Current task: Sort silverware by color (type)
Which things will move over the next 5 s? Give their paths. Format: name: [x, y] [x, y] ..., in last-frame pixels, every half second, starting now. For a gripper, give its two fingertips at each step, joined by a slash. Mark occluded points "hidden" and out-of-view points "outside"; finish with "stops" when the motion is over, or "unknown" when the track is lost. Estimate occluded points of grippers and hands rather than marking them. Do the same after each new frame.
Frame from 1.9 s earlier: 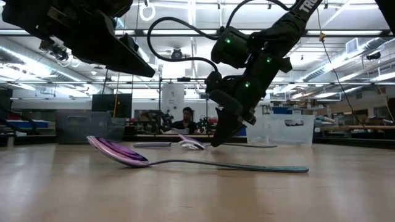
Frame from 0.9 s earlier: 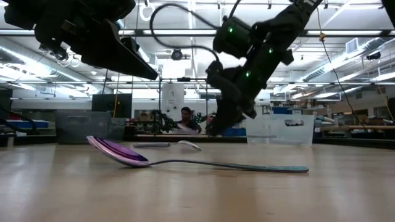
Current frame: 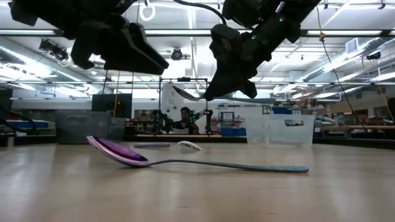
iridescent spoon: [222, 97] [218, 95] [220, 92] [218, 91] [206, 97] [185, 97] [150, 90] [131, 88] [126, 94] [111, 105] [99, 111]
robot's left gripper: [168, 66]/[163, 72] [191, 68]/[187, 78] [193, 87]/[189, 99] [193, 94]/[191, 99] [188, 101]/[188, 103] [169, 109]/[169, 110] [137, 95]/[137, 96] [116, 96]/[117, 97] [122, 100]/[123, 101] [112, 108]/[113, 109] [89, 119]/[90, 119]
robot's right gripper: [207, 97]/[207, 98] [202, 94]/[203, 95] [200, 90]/[201, 91] [198, 88]/[199, 89] [191, 79]/[194, 85] [202, 50]/[206, 57] [207, 43]/[212, 47] [201, 46]/[205, 49] [198, 70]/[203, 71] [203, 77]/[207, 78] [204, 79]/[208, 80]

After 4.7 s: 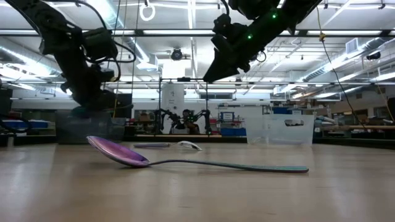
iridescent spoon: [101, 109] [97, 113] [93, 117] [91, 119] [90, 118] [89, 118] [89, 118] [89, 119] hidden hidden hidden
dark gray plastic bin: [90, 128] [89, 127] [87, 127] [86, 126] [86, 128] [87, 128] [87, 128] [85, 128] [83, 128] stops
robot's left gripper: [99, 115]/[100, 116] [84, 120]/[85, 121] [80, 124]/[81, 124] [82, 122]/[83, 123] [83, 121]/[84, 121] [81, 121]/[82, 122] [81, 122]/[83, 123] [81, 122]/[83, 123] [79, 121]/[85, 124] [86, 114]/[92, 117] [106, 99]/[112, 102]

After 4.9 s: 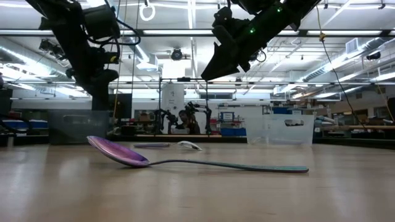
dark gray plastic bin: [81, 128] [81, 128] [81, 128] [81, 128] [81, 128] [81, 128] [80, 128] [79, 127] [91, 127] [99, 127] [99, 127]
robot's left gripper: [102, 101]/[108, 103] [121, 92]/[124, 93] [127, 94]/[130, 96] [108, 104]/[112, 106] [95, 109]/[98, 111] [94, 112]/[97, 114] [96, 113]/[96, 113] [98, 112]/[98, 112] [102, 111]/[102, 111] [104, 110]/[104, 110] [107, 107]/[104, 110]
robot's right gripper: [203, 77]/[207, 79] [206, 77]/[209, 79] [207, 79]/[210, 80] [205, 76]/[208, 78] [204, 75]/[207, 77] [203, 73]/[206, 75] [202, 72]/[206, 74] [202, 72]/[205, 74] [201, 70]/[204, 73] stops

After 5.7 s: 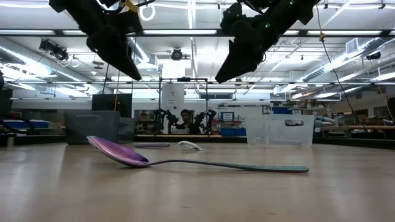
silver spoon: [168, 146] [168, 146] [168, 146] [168, 146] [169, 146] [168, 146] [167, 146] [167, 146] [166, 144] [165, 135] [186, 90]
robot's left gripper: [139, 80]/[138, 80] [147, 89]/[147, 88] [153, 133]/[151, 135] [153, 144]/[150, 145] [145, 155]/[143, 156] [152, 139]/[151, 139] [160, 124]/[160, 124] [176, 137]/[172, 139] [177, 151]/[174, 153] [179, 137]/[179, 137] [205, 78]/[205, 78]
robot's right gripper: [216, 79]/[218, 81] [219, 76]/[221, 79] [219, 74]/[221, 77] [220, 71]/[221, 75] [220, 69]/[222, 73] [219, 64]/[221, 67] [219, 54]/[221, 57] [217, 52]/[220, 56] [217, 52]/[220, 56] [228, 57]/[231, 60] [234, 51]/[237, 54]

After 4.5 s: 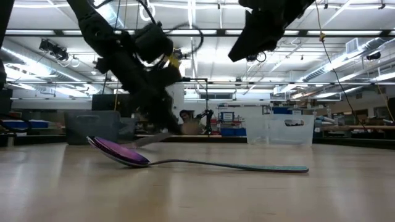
silver spoon: [165, 135] [186, 90] [207, 45] [212, 17] [212, 7] [211, 7] [216, 15] [222, 30] [231, 47] [242, 65] [253, 83]
robot's left gripper: [179, 137]/[179, 137] [205, 78]/[205, 78] [218, 32]/[218, 32] outside outside outside [216, 11]/outside [208, 44]/[207, 35] [197, 70]/[197, 60] [188, 82]/[189, 72] [189, 81]/[186, 74]
robot's right gripper: [228, 57]/[231, 60] [234, 51]/[237, 54] [224, 47]/[229, 51] [209, 25]/[215, 29] [205, 18]/[209, 22] [208, 23]/[209, 24] [211, 29]/[212, 30] [221, 41]/[222, 42] [228, 63]/[229, 63] [237, 79]/[238, 79] [252, 94]/[254, 94]

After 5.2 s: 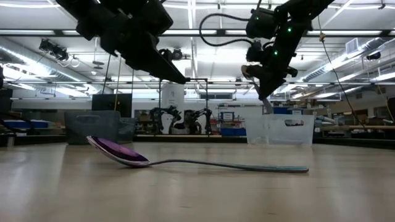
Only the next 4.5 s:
silver spoon: [258, 90] [268, 104] [276, 115] hidden hidden hidden hidden hidden hidden hidden
robot's left gripper: [185, 82]/[178, 78] [183, 78]/[171, 76] [183, 78]/[171, 76] [179, 84]/[166, 82] [157, 102]/[143, 98] [164, 91]/[155, 85] [162, 94]/[154, 85] [162, 109]/[157, 100] [175, 135]/[170, 133] [177, 161]/[171, 162]
robot's right gripper: [260, 98]/[262, 98] [267, 104]/[269, 104] [282, 123]/[284, 123] [285, 127]/[288, 127] [281, 125]/[286, 126] [266, 95]/[270, 95] [243, 66]/[247, 69] [238, 54]/[242, 57] [240, 57]/[244, 60] [240, 57]/[244, 59]

